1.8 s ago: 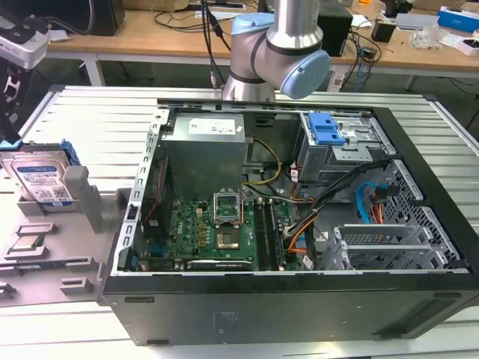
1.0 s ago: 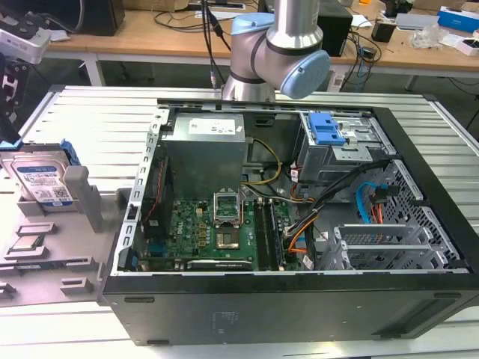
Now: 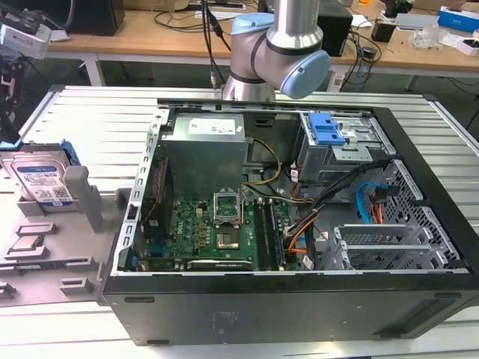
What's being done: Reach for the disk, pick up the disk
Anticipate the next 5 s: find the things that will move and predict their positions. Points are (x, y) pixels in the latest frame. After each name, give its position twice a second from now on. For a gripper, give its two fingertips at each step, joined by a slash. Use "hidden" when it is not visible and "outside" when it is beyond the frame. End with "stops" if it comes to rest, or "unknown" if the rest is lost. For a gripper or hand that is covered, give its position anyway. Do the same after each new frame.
black two-finger gripper: (13, 142)/(0, 148) (12, 142)/(0, 148) (10, 142)/(0, 149) (10, 142)/(0, 149) (9, 142)/(0, 149) (9, 142)/(0, 149) (9, 142)/(0, 149) (9, 142)/(0, 149) (10, 142)/(0, 149) (14, 136)/(0, 150) (17, 130)/(0, 151)

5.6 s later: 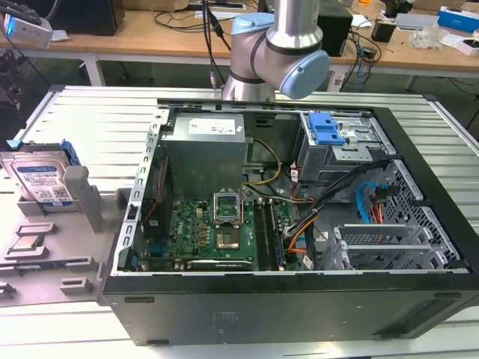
black two-finger gripper: (18, 129)/(1, 150) (20, 128)/(3, 150) (21, 128)/(5, 150) (22, 129)/(7, 151) (23, 131)/(8, 153) (25, 135)/(11, 156) (27, 139)/(13, 160) (29, 144)/(16, 165) (31, 150)/(18, 170) (32, 153)/(20, 173) (33, 155)/(21, 175)

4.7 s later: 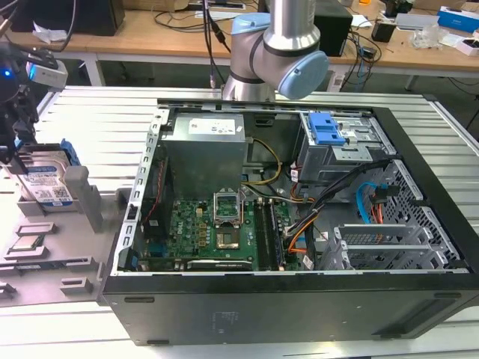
hard disk in blue caddy: (45, 179) (45, 179) (45, 179) (45, 179) (45, 178) (45, 178) (44, 177) (43, 175) (42, 173) (40, 169) (38, 164)
black two-finger gripper: (32, 154)/(20, 174) (33, 156)/(22, 176) (33, 159)/(24, 177) (32, 161)/(27, 175) (31, 162)/(28, 174) (31, 162)/(28, 174) (31, 161)/(27, 173) (30, 159)/(26, 171) (29, 157)/(24, 169) (26, 151)/(21, 164) (22, 145)/(18, 158)

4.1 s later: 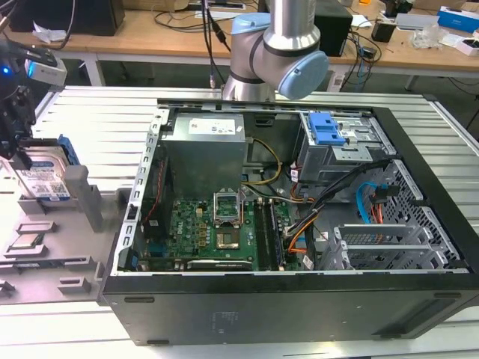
hard disk in blue caddy: (42, 173) (40, 168) (37, 163) (35, 157) (32, 152) (30, 146) (26, 139) (23, 132) (20, 126) (16, 118) (13, 110)
black two-finger gripper: (28, 156)/(24, 169) (25, 150)/(20, 163) (22, 144)/(17, 157) (18, 138)/(13, 151) (15, 132)/(10, 145) (11, 124)/(6, 137) (7, 116)/(3, 129) (3, 107)/(0, 120) (0, 99)/(0, 112) outside outside

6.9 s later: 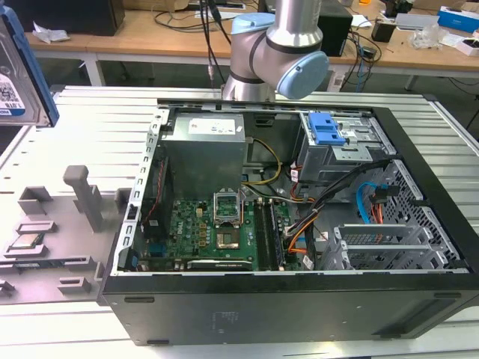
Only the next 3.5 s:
hard disk in blue caddy: (1, 73) (1, 65) (1, 58) (0, 50) (0, 42) (0, 36) (1, 32) (3, 30)

